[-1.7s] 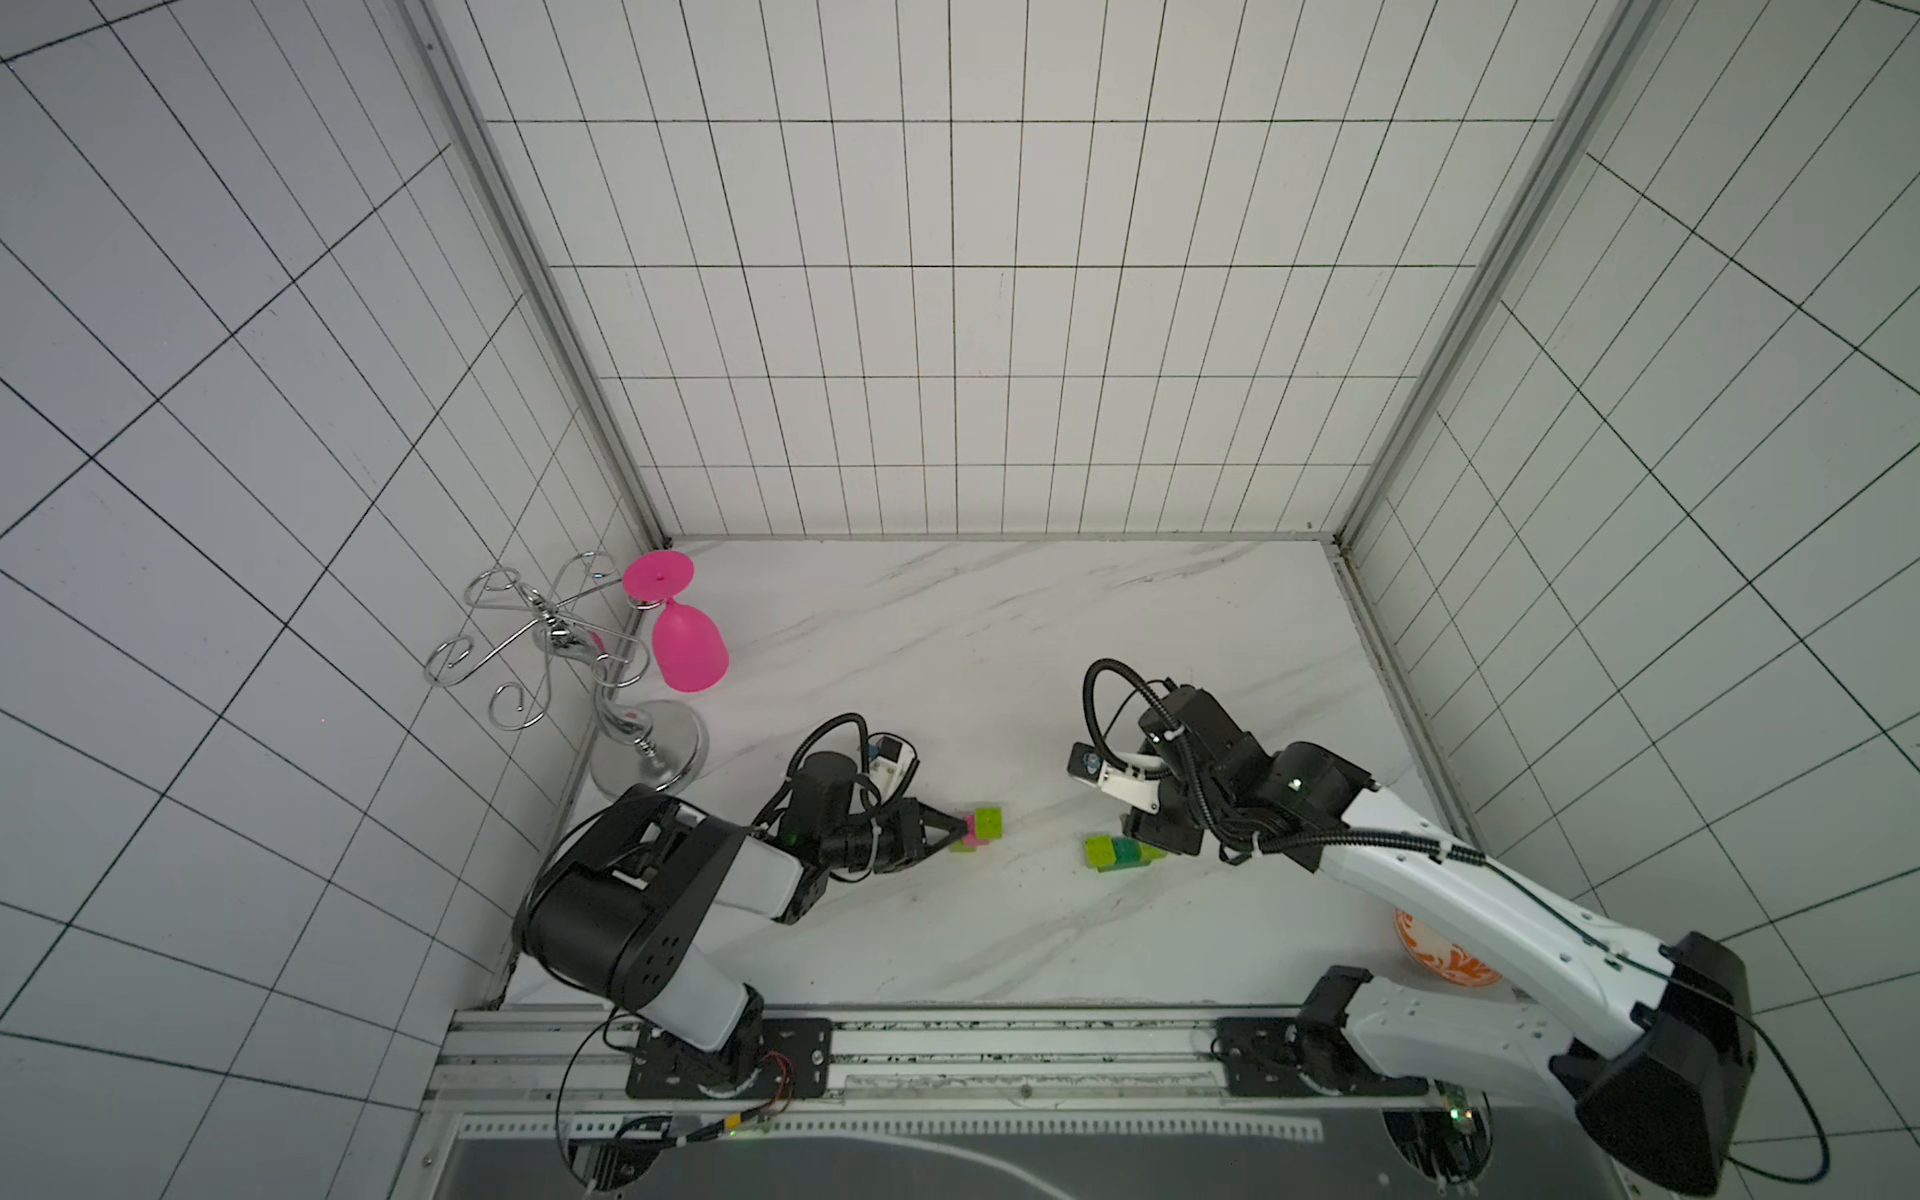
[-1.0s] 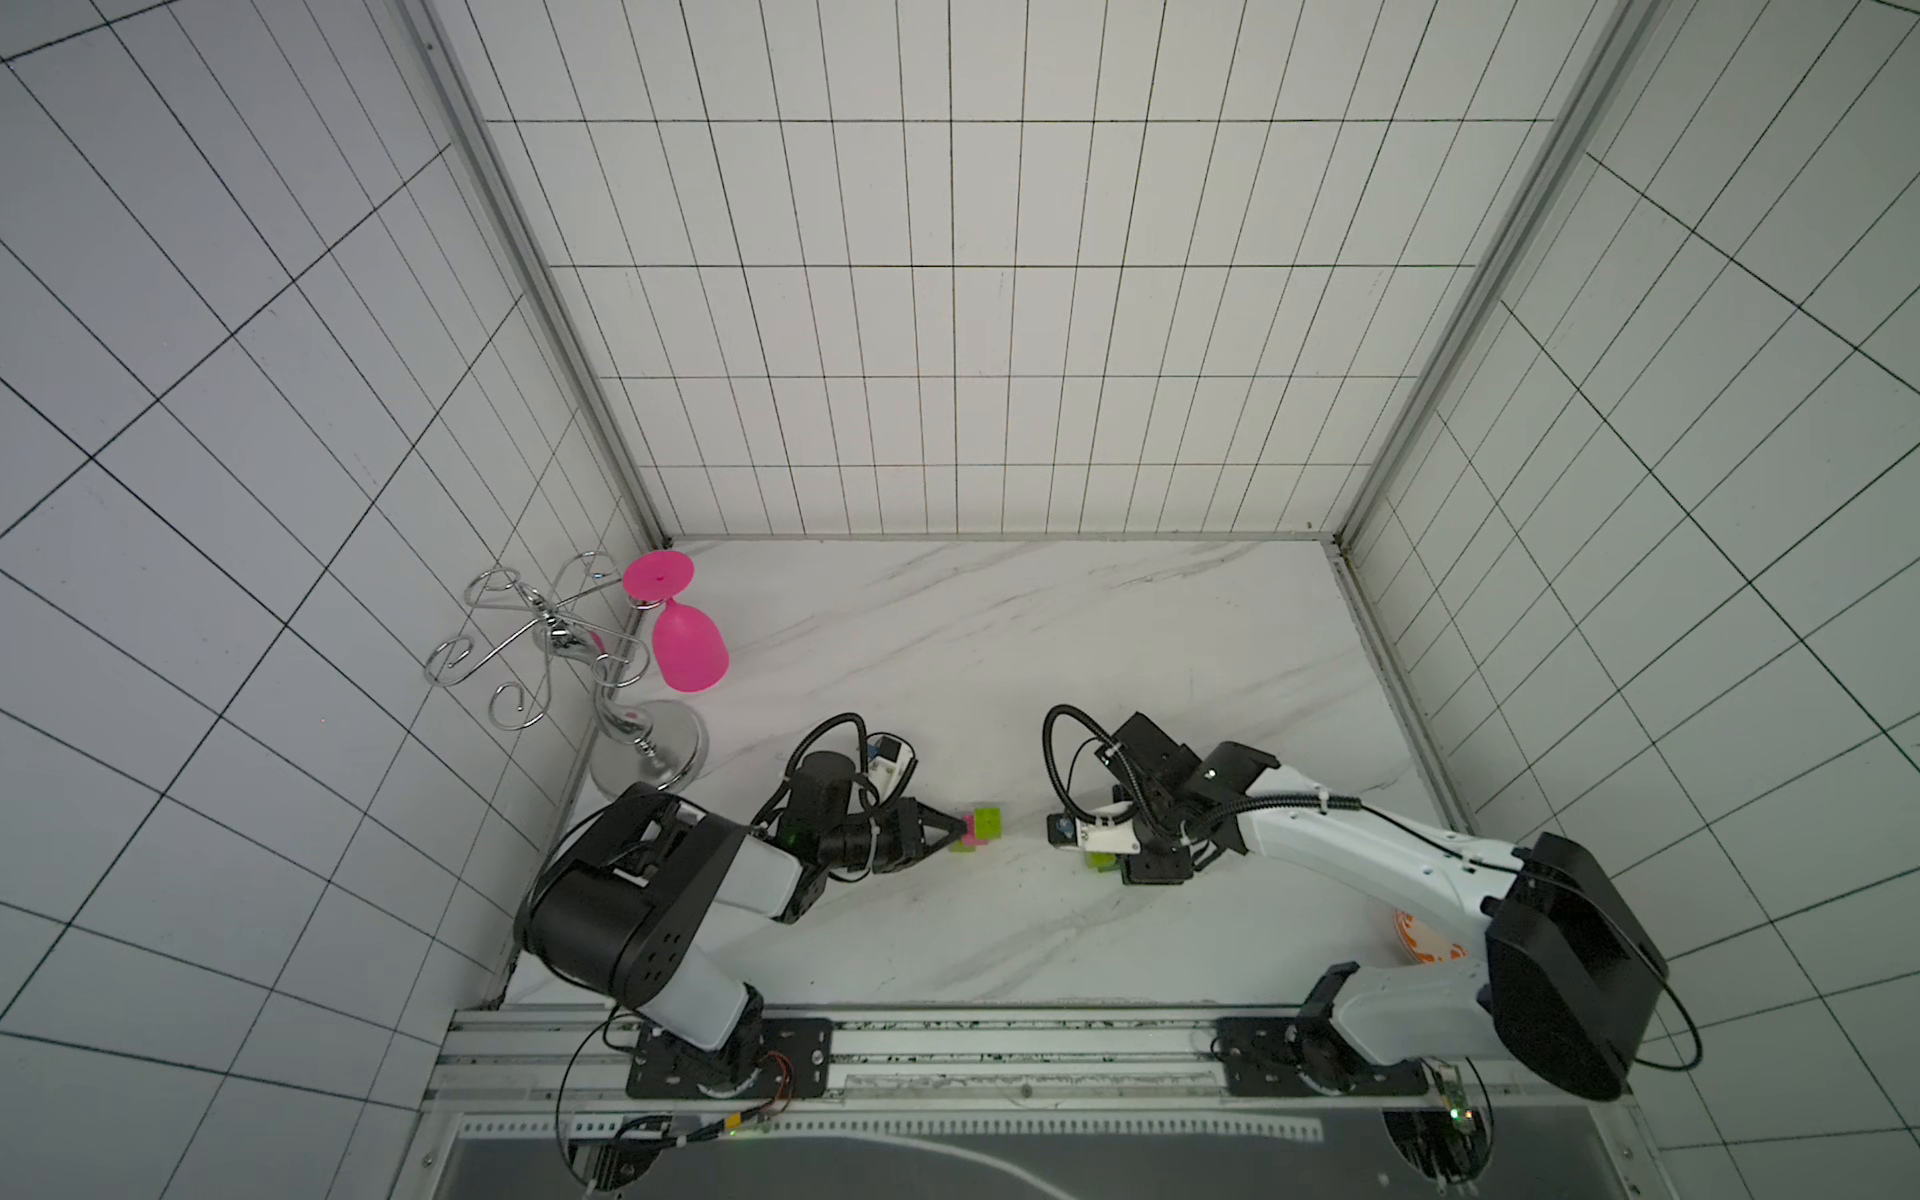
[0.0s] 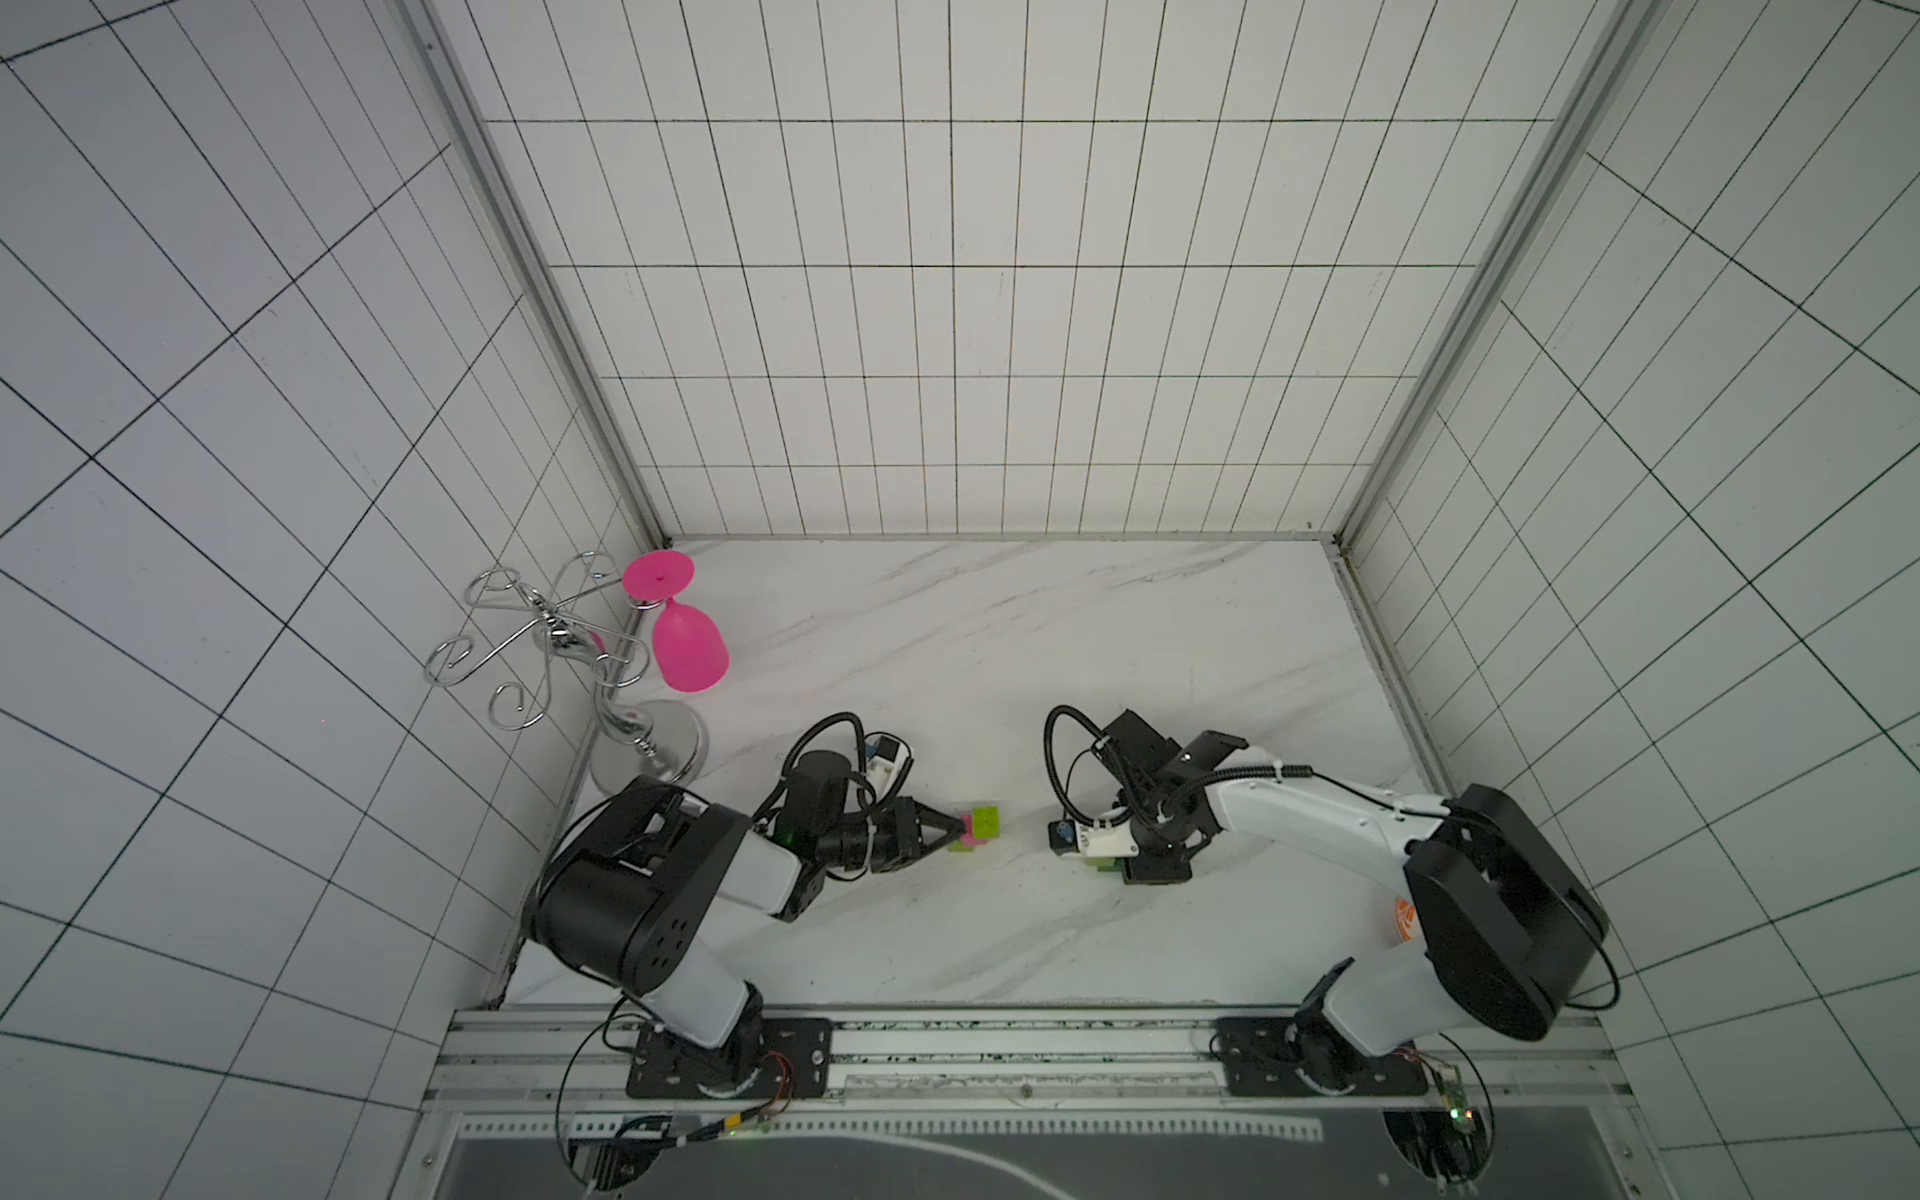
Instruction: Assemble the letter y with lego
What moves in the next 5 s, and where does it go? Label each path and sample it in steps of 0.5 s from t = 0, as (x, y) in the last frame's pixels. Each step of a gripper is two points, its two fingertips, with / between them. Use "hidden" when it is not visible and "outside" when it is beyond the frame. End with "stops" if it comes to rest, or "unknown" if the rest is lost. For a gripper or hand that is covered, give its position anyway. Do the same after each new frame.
lime and teal lego piece: (1116, 852) (1116, 852) (1116, 852) (1116, 852) (1060, 818) (1029, 798) (1026, 793) (1012, 798) (996, 810) (984, 813) (979, 813)
right gripper: (1140, 879)/(1140, 849) (1138, 874)/(1138, 849) (1137, 873)/(1137, 849) (1137, 873)/(1137, 849) (1083, 837)/(1083, 813) (1054, 817)/(1054, 793) (1051, 814)/(1051, 790) (1038, 819)/(1038, 795) (1018, 831)/(1018, 807) (1005, 834)/(1005, 810) (1000, 834)/(1000, 810)

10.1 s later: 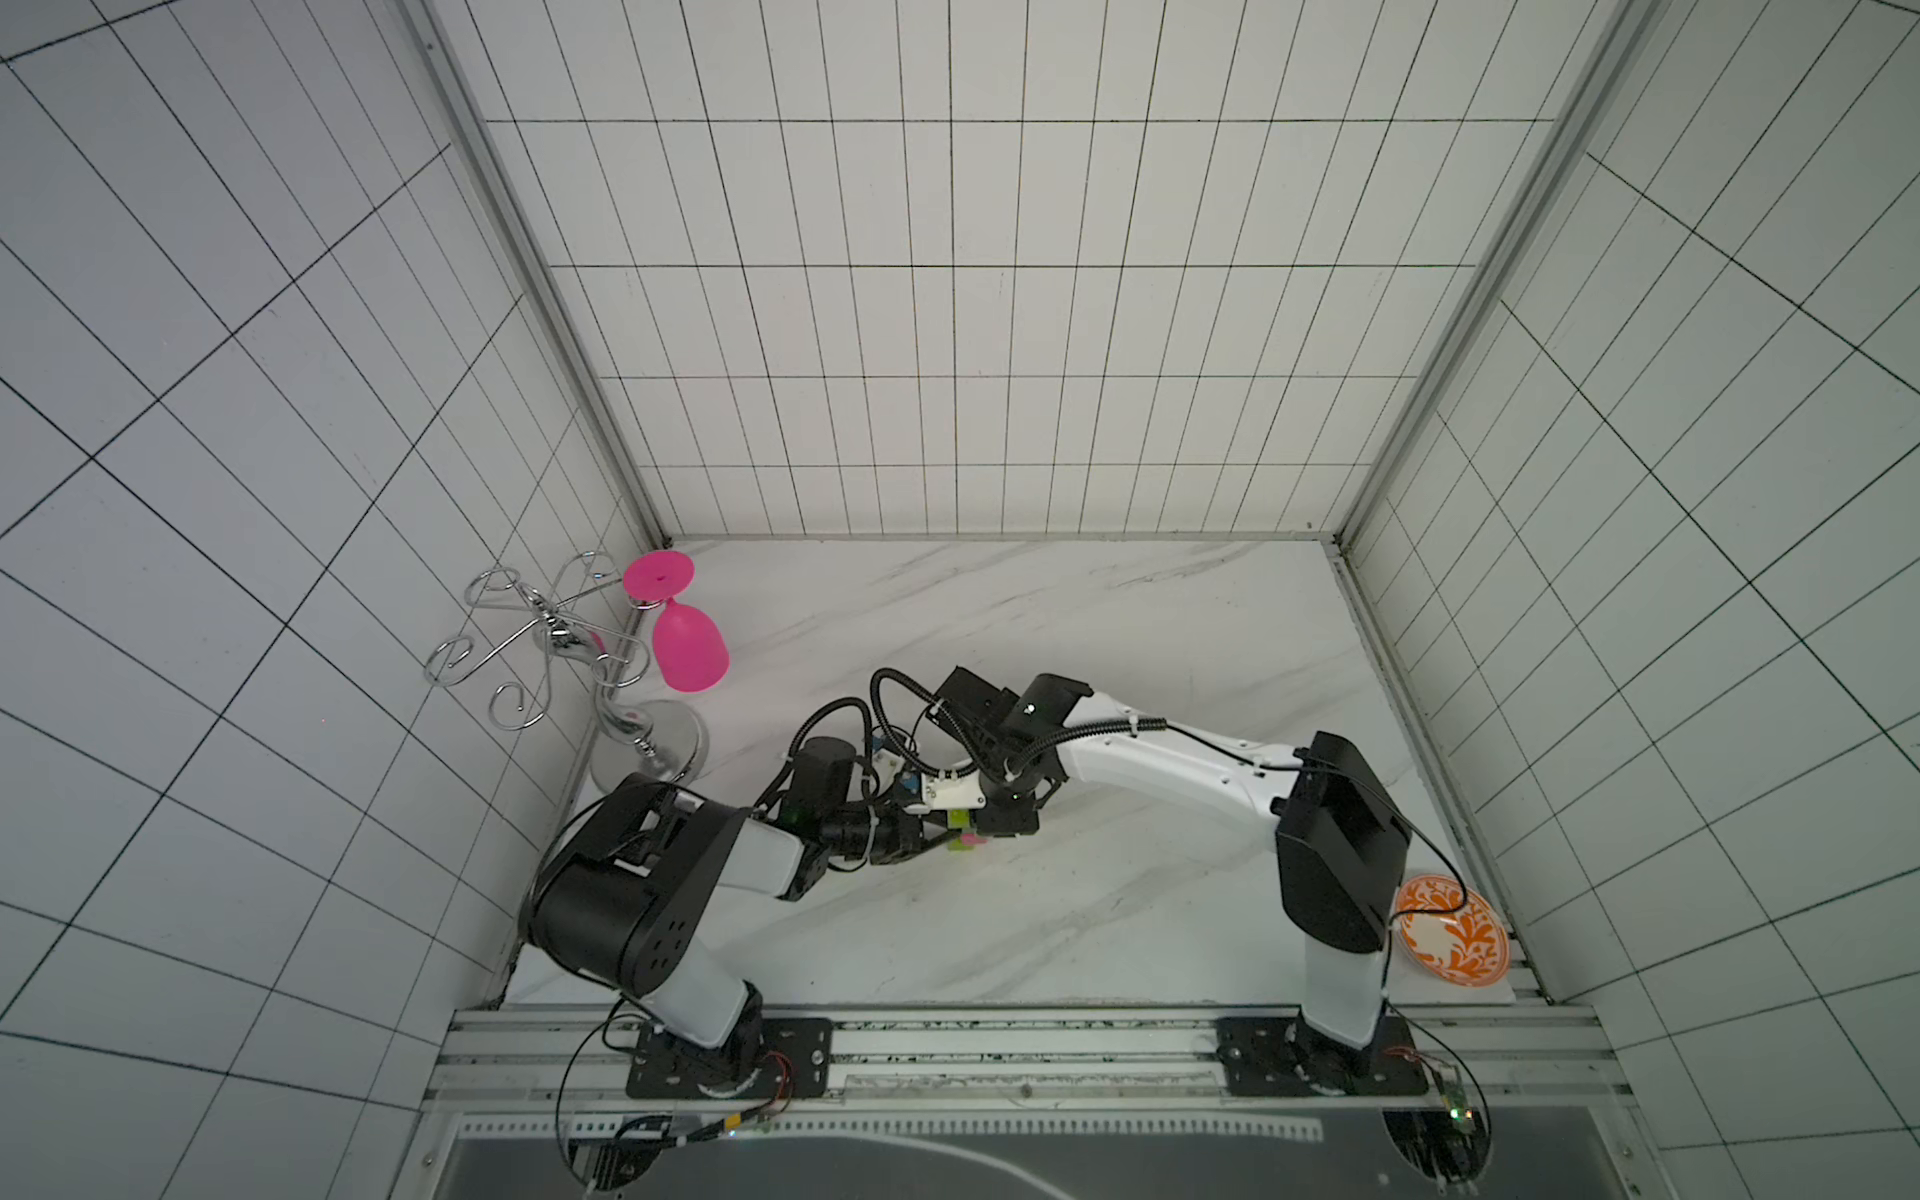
right gripper: (996, 834)/(996, 810) (994, 836)/(994, 812) (993, 837)/(993, 813) (993, 837)/(993, 813) (993, 839)/(993, 815) (993, 844)/(993, 820) (991, 853)/(991, 811) (983, 742)/(1009, 713) (1041, 808)/(1069, 793) (1039, 855)/(1061, 836) (1023, 871)/(1044, 845)

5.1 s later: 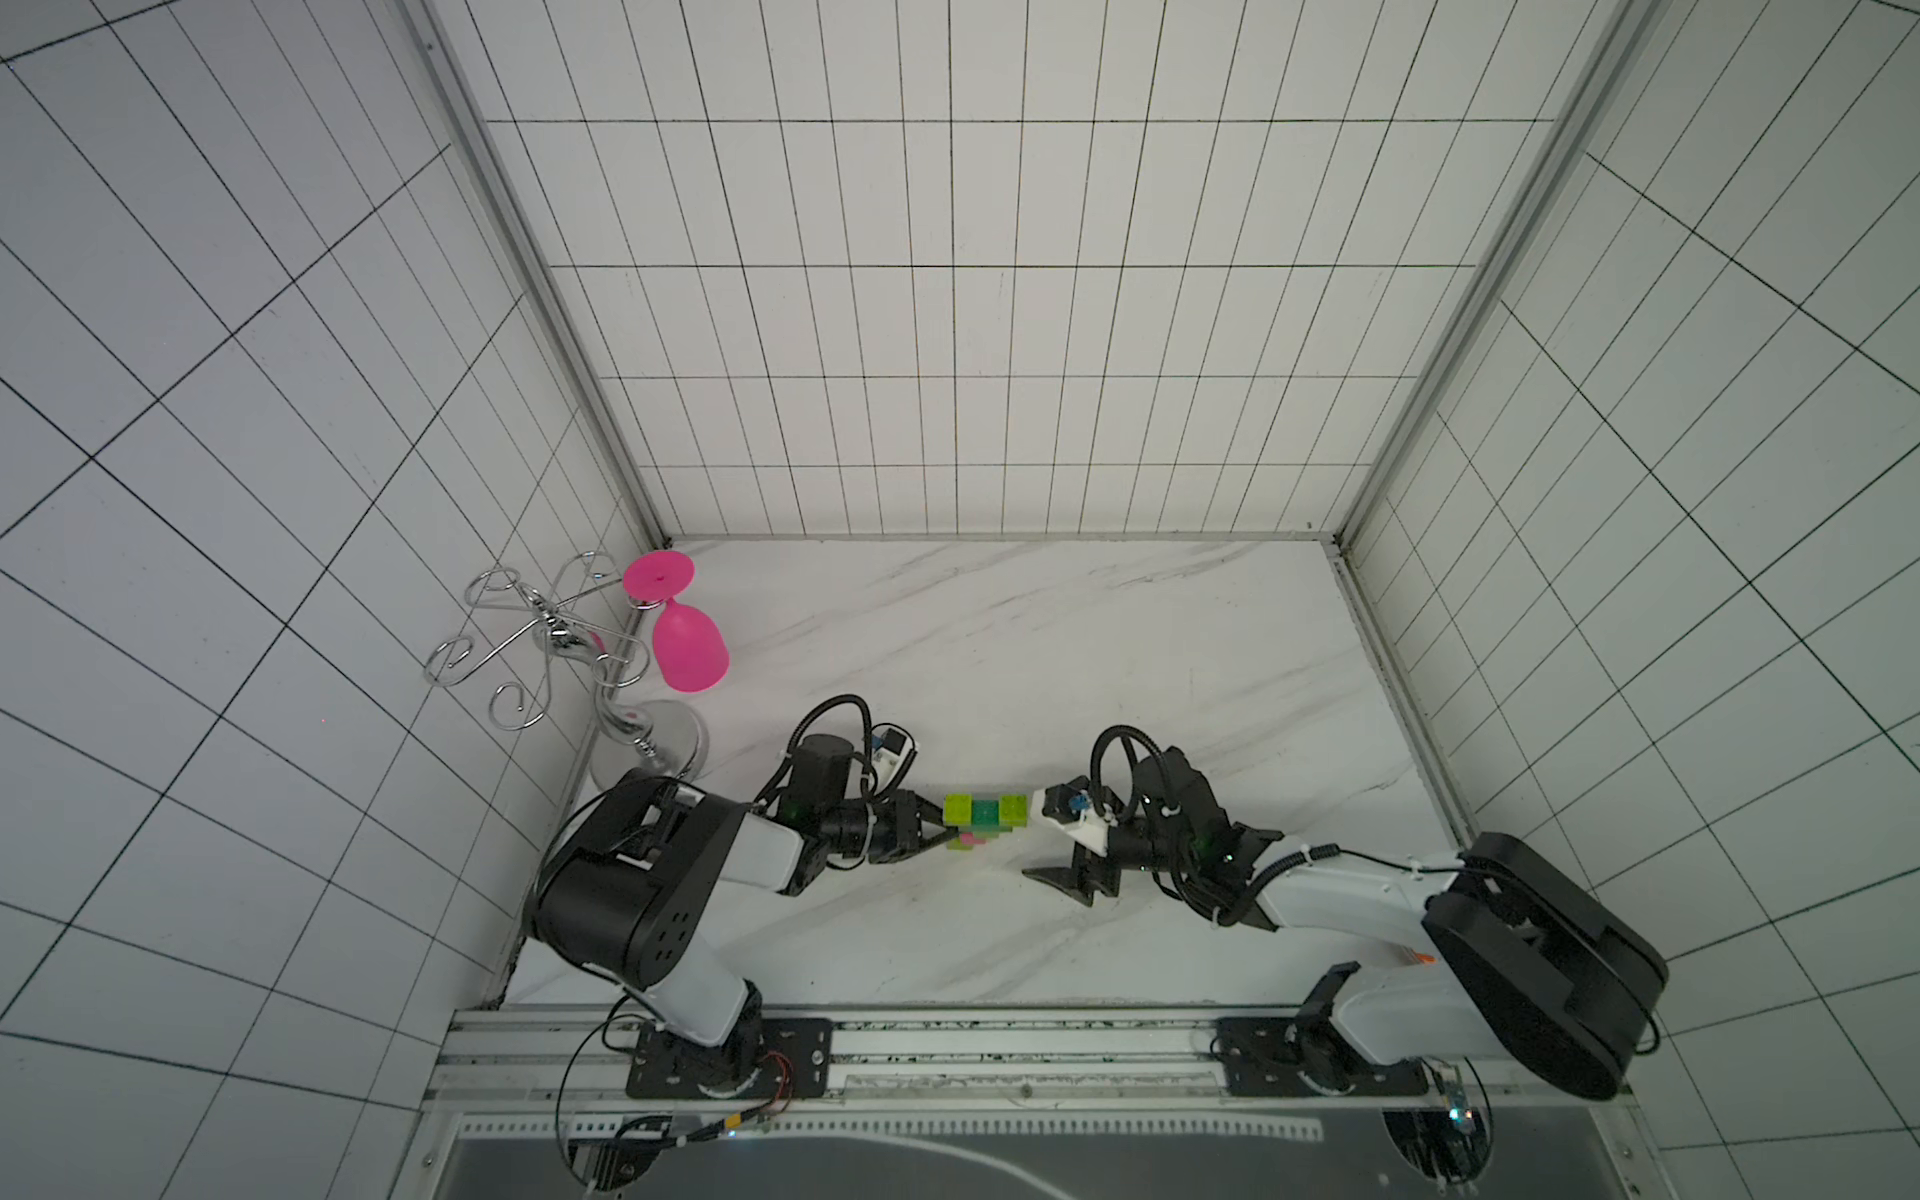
right gripper: (1020, 873)/(1041, 846) (1008, 856)/(1027, 830) (999, 836)/(1013, 812) (998, 832)/(1010, 810) (995, 834)/(1007, 810) (992, 832)/(1004, 810) (989, 831)/(1001, 810) (986, 831)/(998, 811) stops

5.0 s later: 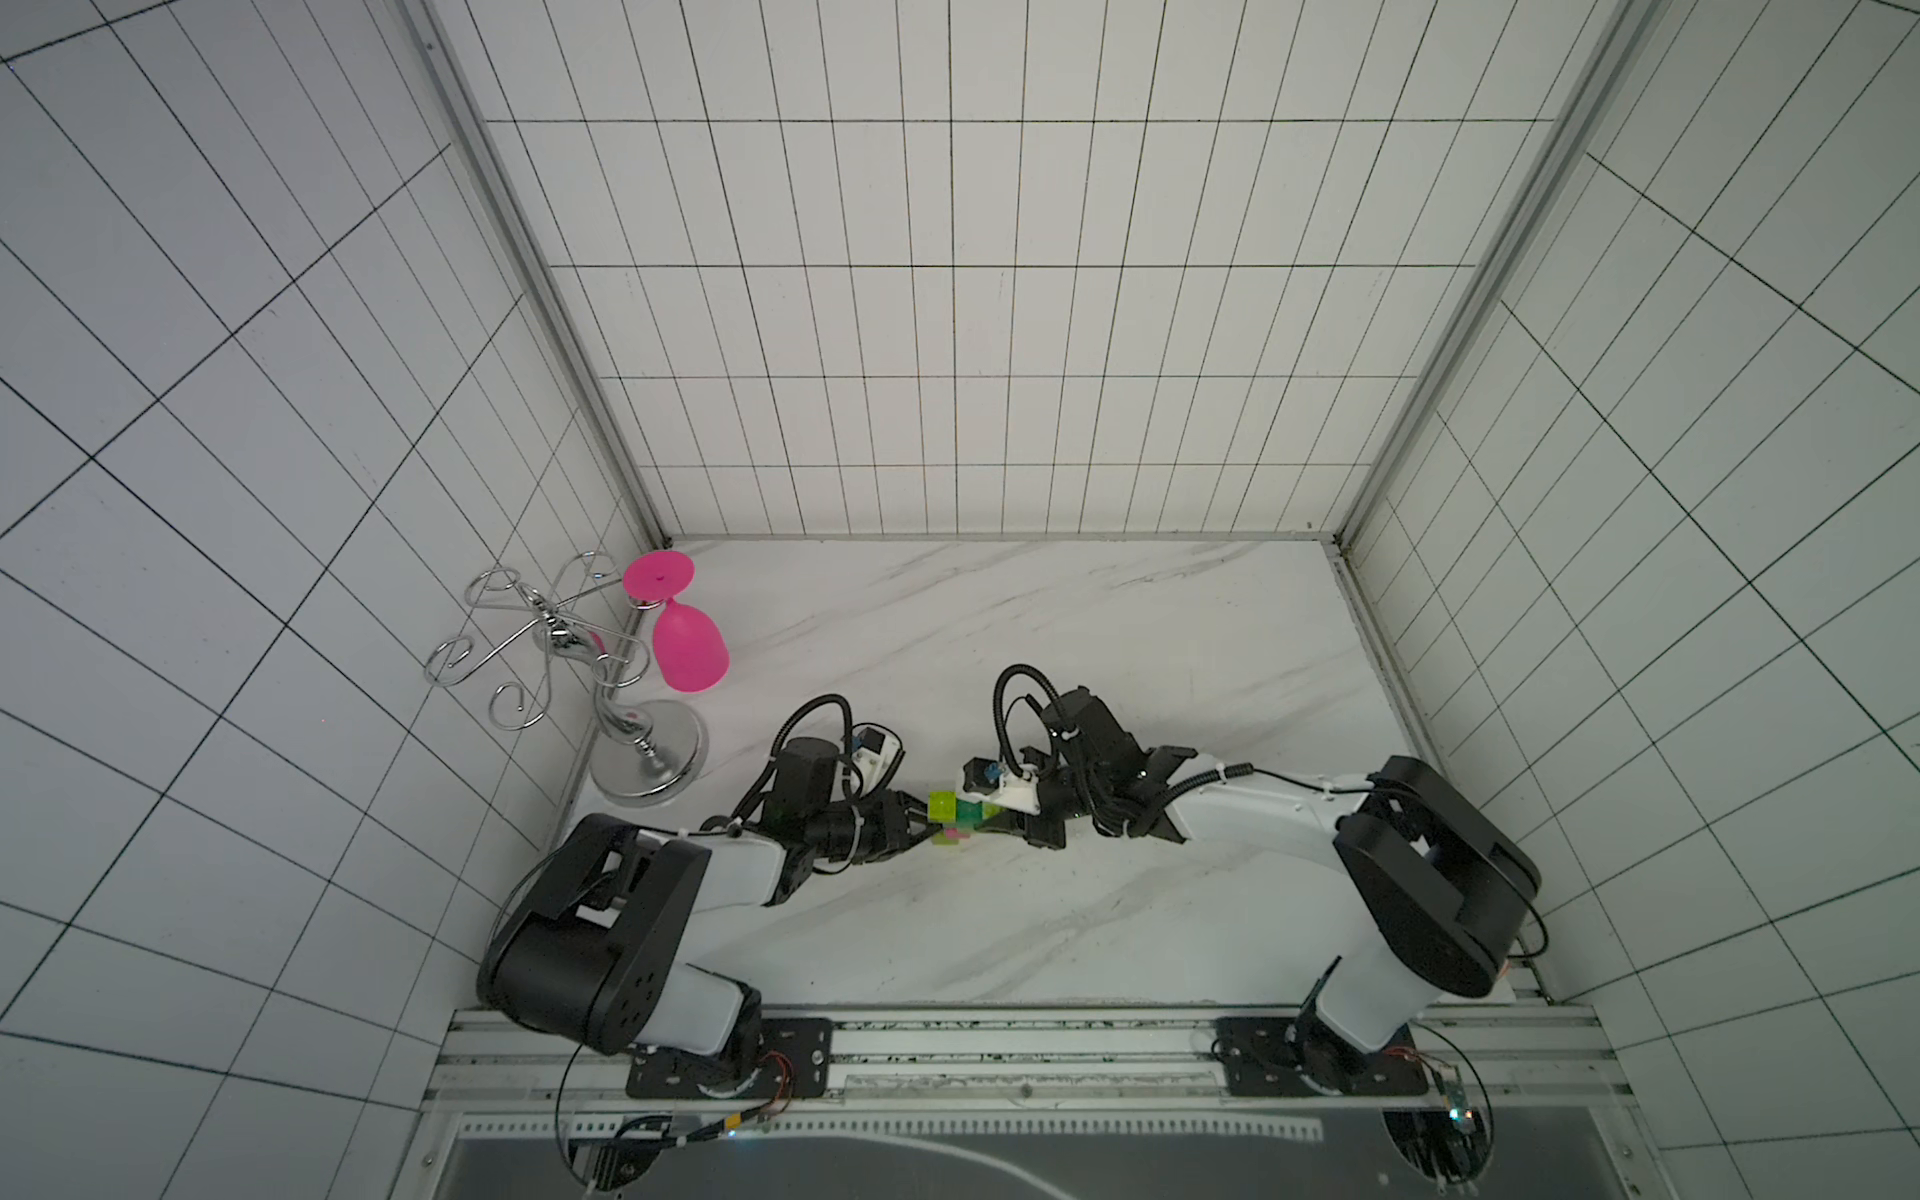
left gripper: (942, 828)/(942, 816) (942, 827)/(941, 815) (940, 825)/(937, 813) (934, 825)/(931, 813) (929, 825)/(926, 813) (927, 825)/(924, 813) (925, 826)/(922, 814) (921, 828)/(918, 816) (916, 830)/(913, 818) (905, 834)/(902, 822) (900, 834)/(897, 822)

